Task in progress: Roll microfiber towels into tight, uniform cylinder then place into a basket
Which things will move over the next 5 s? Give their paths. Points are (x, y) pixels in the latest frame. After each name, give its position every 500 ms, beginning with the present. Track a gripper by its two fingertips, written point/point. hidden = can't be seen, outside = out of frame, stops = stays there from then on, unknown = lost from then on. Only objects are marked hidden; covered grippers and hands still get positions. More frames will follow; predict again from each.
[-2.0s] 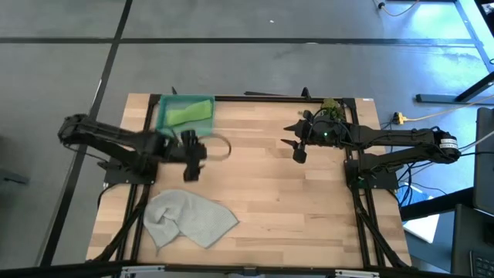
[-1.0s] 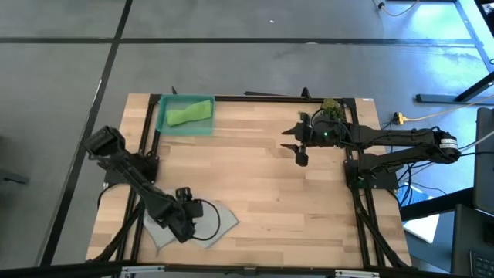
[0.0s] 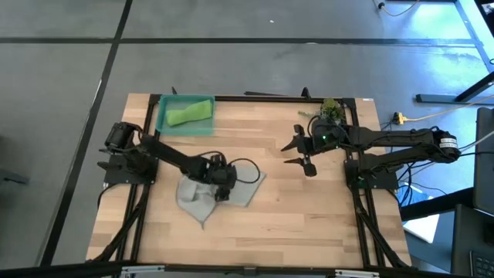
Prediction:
grey microfiber towel: (216, 191) (216, 190) (216, 189) (216, 189) (216, 188) (223, 182) (236, 171) (240, 167) (241, 170) stops
robot's left gripper: (228, 172)/(230, 188) (226, 185)/(228, 201) (219, 200)/(221, 217) (218, 201)/(221, 218) (218, 201)/(221, 218) (218, 201)/(221, 218) (221, 194)/(226, 210) (235, 171)/(239, 187) (234, 182)/(235, 198) (222, 200)/(221, 216) (221, 200)/(219, 216)
robot's right gripper: (284, 163)/(281, 152) (286, 170)/(283, 160) (274, 175)/(273, 166) (265, 176)/(264, 167) (260, 175)/(260, 168) (260, 164)/(260, 163) (264, 136)/(264, 136) (264, 136)/(264, 136) (264, 136)/(264, 136) (267, 129)/(267, 128) (268, 124)/(269, 122)

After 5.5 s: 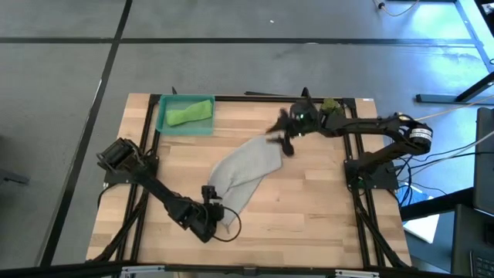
robot's left gripper: (220, 199)/(220, 215) (225, 197)/(227, 214) (226, 196)/(229, 212) (228, 206)/(230, 215) (224, 219)/(224, 220) (222, 221)/(222, 221) (220, 221)/(220, 221) (222, 212)/(222, 212) (219, 213)/(219, 216) stops
robot's right gripper: (266, 141)/(266, 133) (268, 175)/(264, 167) (269, 188)/(266, 180) (264, 177)/(263, 169) (264, 158)/(265, 151) (264, 146)/(266, 139) (264, 128)/(267, 122) (267, 155)/(266, 147) (268, 174)/(265, 166) (266, 188)/(263, 181) (264, 188)/(261, 181)

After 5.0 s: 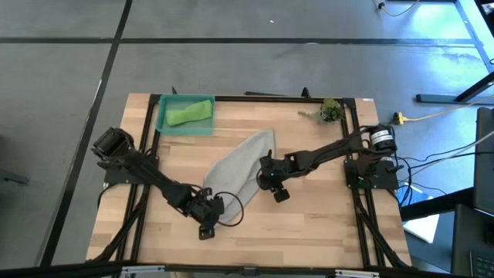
grey microfiber towel: (239, 175) (239, 176) (237, 178) (236, 177) (236, 177) (236, 176) (237, 169) (245, 158) (249, 146) (259, 121) (267, 111)
robot's left gripper: (217, 216)/(217, 222) (216, 218)/(217, 224) (215, 221)/(216, 227) (213, 223)/(213, 230) (211, 227)/(211, 233) (208, 226)/(208, 226) (206, 213)/(206, 213) (208, 180)/(208, 180) (219, 140)/(219, 140) (215, 90)/(215, 90) (222, 79)/(222, 79)
robot's right gripper: (264, 188)/(261, 181) (263, 186)/(262, 181) (258, 182)/(258, 182) (255, 181)/(255, 181) (255, 181)/(255, 181) (256, 180)/(256, 180) (262, 174)/(262, 174) (275, 151)/(275, 151) (288, 125)/(288, 125) (296, 96)/(296, 96) (301, 85)/(301, 85)

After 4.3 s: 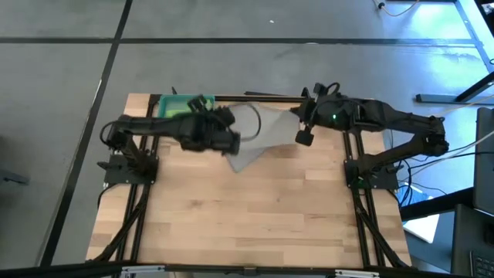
grey microfiber towel: (255, 133) (266, 103) (269, 122) (266, 144) (260, 163) (259, 169) (260, 165) (262, 160) stops
robot's left gripper: (219, 112)/(219, 112) (216, 72)/(217, 72) (230, 102)/(230, 102) (232, 144)/(232, 144) (223, 179)/(223, 179) (224, 197)/(224, 197) (228, 173)/(228, 173) (226, 150)/(226, 150) (229, 146)/(229, 146) (226, 139)/(229, 143) (229, 154)/(231, 158)
robot's right gripper: (291, 110)/(291, 110) (302, 77)/(302, 77) (301, 105)/(301, 105) (302, 139)/(302, 139) (293, 179)/(293, 179) (291, 195)/(291, 195) (289, 170)/(289, 170) (292, 151)/(292, 151) (294, 145)/(294, 144) (293, 144)/(296, 139) (286, 174)/(287, 167)

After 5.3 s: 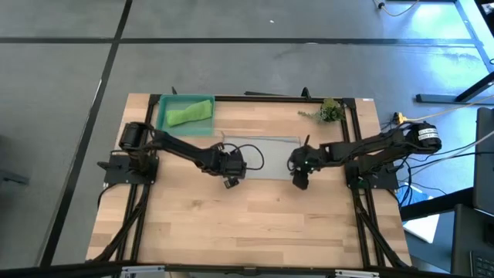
grey microfiber towel: (262, 158) (259, 163) (257, 167) (257, 168) (258, 169) (257, 169) (256, 170) (255, 171) stops
robot's left gripper: (230, 162)/(231, 166) (232, 182)/(234, 187) (232, 166)/(234, 170) (224, 168)/(227, 172) (230, 187)/(232, 191) (231, 169)/(233, 173) (227, 178)/(230, 182) (233, 195)/(234, 199) (234, 183)/(236, 188) stops
robot's right gripper: (291, 174)/(293, 168) (293, 161)/(296, 155) (285, 170)/(287, 163) (289, 175)/(292, 168) (290, 159)/(293, 152) (280, 174)/(281, 167) (279, 174)/(281, 167) (276, 169)/(277, 161) (278, 181)/(277, 173) (278, 211)/(273, 204) (274, 210)/(271, 203)

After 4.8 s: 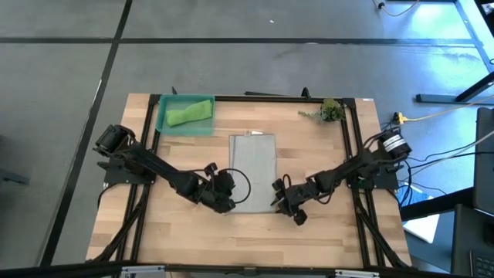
grey microfiber towel: (252, 174) (251, 169) (250, 162) (249, 151) (249, 146) (249, 145) (249, 147) (250, 158) (249, 166) (246, 172) (244, 178)
robot's left gripper: (233, 181)/(235, 186) (233, 182)/(235, 186) (233, 184)/(235, 189) (233, 184)/(235, 189) (233, 184)/(235, 188) (233, 184)/(235, 188) (237, 160)/(239, 164) (238, 171)/(240, 176) (230, 195)/(230, 200) (228, 202)/(229, 207) (228, 203)/(227, 208)
robot's right gripper: (276, 212)/(271, 205) (272, 201)/(272, 200) (262, 172)/(262, 172) (266, 143)/(266, 143) (266, 136)/(266, 136) (265, 139)/(266, 135) (268, 151)/(269, 145) (273, 157)/(274, 150) (276, 192)/(273, 186) (270, 203)/(267, 196) (267, 201)/(264, 194)

